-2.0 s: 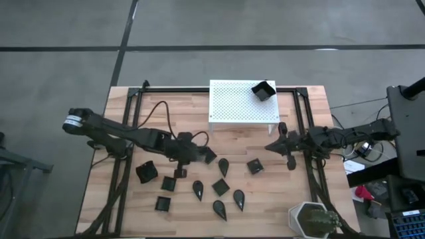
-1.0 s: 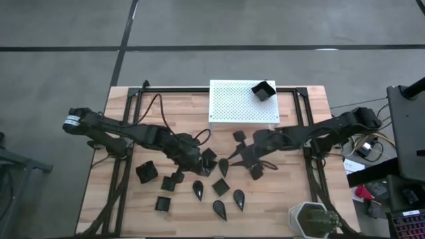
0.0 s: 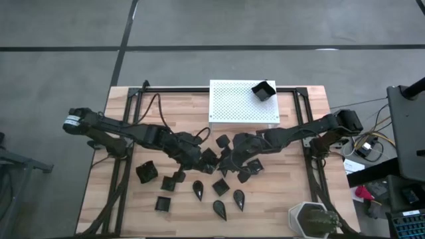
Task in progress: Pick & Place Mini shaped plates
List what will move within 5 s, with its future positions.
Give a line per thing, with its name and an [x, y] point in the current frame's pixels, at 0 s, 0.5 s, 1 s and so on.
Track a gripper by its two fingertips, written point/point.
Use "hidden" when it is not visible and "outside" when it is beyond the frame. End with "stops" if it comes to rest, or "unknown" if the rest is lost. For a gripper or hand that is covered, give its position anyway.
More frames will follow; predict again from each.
black flared square mini bowl: [209, 165] [210, 164] [213, 156] [218, 143] [236, 116] [250, 98] [260, 89] [263, 90] stops
robot's left gripper: [202, 170]/[202, 170] [203, 169]/[203, 169] [208, 165]/[207, 167] [209, 154]/[207, 162] [208, 158]/[205, 166] [212, 161]/[210, 169] [212, 161]/[209, 169] stops
robot's right gripper: [217, 170]/[214, 166] [216, 169]/[215, 166] [217, 169]/[217, 169] [221, 153]/[221, 153] [233, 125]/[233, 125] [250, 102]/[250, 102] [257, 92]/[257, 92] [256, 94]/[256, 94] [257, 94]/[257, 94] [256, 96]/[258, 93] [246, 105]/[249, 101]

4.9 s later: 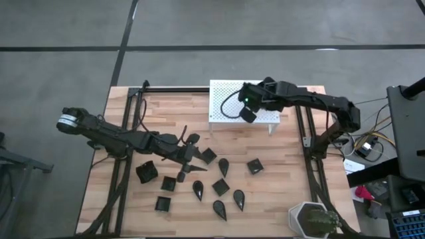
black flared square mini bowl: [147, 172] [147, 172] [147, 172] [147, 172] [147, 172] [147, 172] [147, 172] [151, 171] [167, 170] [191, 172] [196, 172]
robot's left gripper: [209, 162]/[207, 170] [201, 169]/[199, 175] [174, 168]/[174, 173] [154, 173]/[156, 178] [149, 176]/[151, 180] [150, 177]/[152, 181] [150, 176]/[153, 180] [154, 180]/[154, 180] [166, 180]/[166, 180] [185, 177]/[185, 177] [192, 179]/[192, 179]
robot's right gripper: [250, 102]/[253, 97] [237, 124]/[237, 124] [235, 137]/[235, 137] [235, 140]/[235, 140] [235, 140]/[235, 140] [235, 140]/[235, 140] [235, 140]/[235, 140] [235, 140]/[235, 140] [234, 150]/[234, 150] [223, 163]/[222, 157] [213, 173]/[209, 167]

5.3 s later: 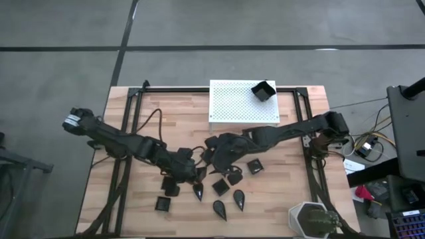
black flared square mini bowl: [199, 174] [202, 173] [203, 171] [203, 168] [218, 143] [232, 119] [246, 94] [259, 87] [262, 88] stops
robot's left gripper: [193, 181]/[193, 181] [198, 181]/[198, 181] [200, 179]/[200, 179] [203, 174]/[203, 175] [202, 163]/[200, 171] [198, 163]/[196, 172] stops
robot's right gripper: [210, 174]/[206, 168] [209, 176]/[206, 170] [209, 176]/[207, 173] [210, 175]/[210, 175] [213, 161]/[213, 161] [230, 127]/[230, 127] [250, 99]/[250, 99] [257, 90]/[257, 90] stops

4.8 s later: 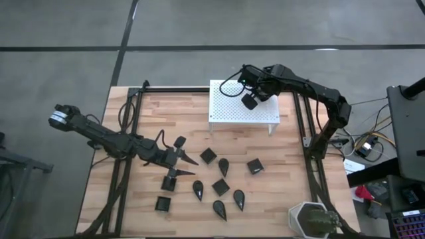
robot's left gripper: [198, 165]/[195, 174] [198, 165]/[195, 174] [198, 165]/[195, 173] [199, 160]/[197, 169] [200, 160]/[198, 169] [200, 157]/[198, 166] [200, 153]/[199, 162] [201, 155]/[201, 164] [199, 152]/[200, 159] [196, 149]/[198, 155] [203, 151]/[202, 158]
robot's right gripper: [258, 91]/[258, 91] [258, 93]/[260, 91] [254, 96]/[257, 93] [242, 108]/[242, 108] [222, 135]/[222, 135] [218, 151]/[218, 151] [226, 156]/[226, 156] [231, 164]/[231, 164] [230, 162]/[230, 162] stops

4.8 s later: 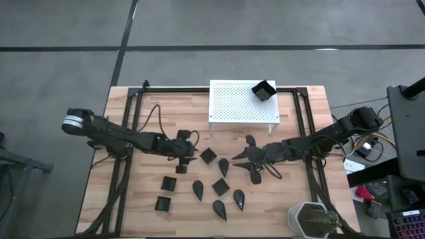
robot's left gripper: [198, 150]/[197, 158] [204, 153]/[202, 160] [206, 157]/[203, 163] [207, 157]/[204, 163] [206, 158]/[204, 162] [207, 157]/[205, 162] [206, 160]/[206, 160] [208, 160]/[208, 161] [209, 163]/[209, 163] [209, 166]/[209, 166] [208, 168]/[208, 168]

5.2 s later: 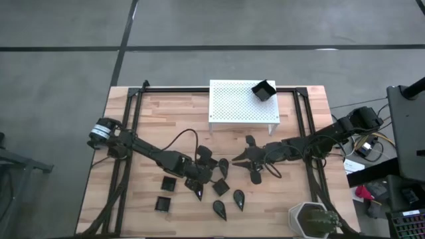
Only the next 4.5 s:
black square mini plate: [210, 163] [210, 165] [215, 166] [219, 165] [222, 164] [225, 163] stops
robot's left gripper: [208, 168]/[208, 168] [208, 170]/[208, 170] [212, 173]/[212, 173] [216, 171]/[216, 171] [221, 167]/[221, 167] [224, 167]/[224, 167] [225, 166]/[225, 166] [225, 166]/[225, 166] [229, 164]/[228, 166] [229, 159]/[227, 166]

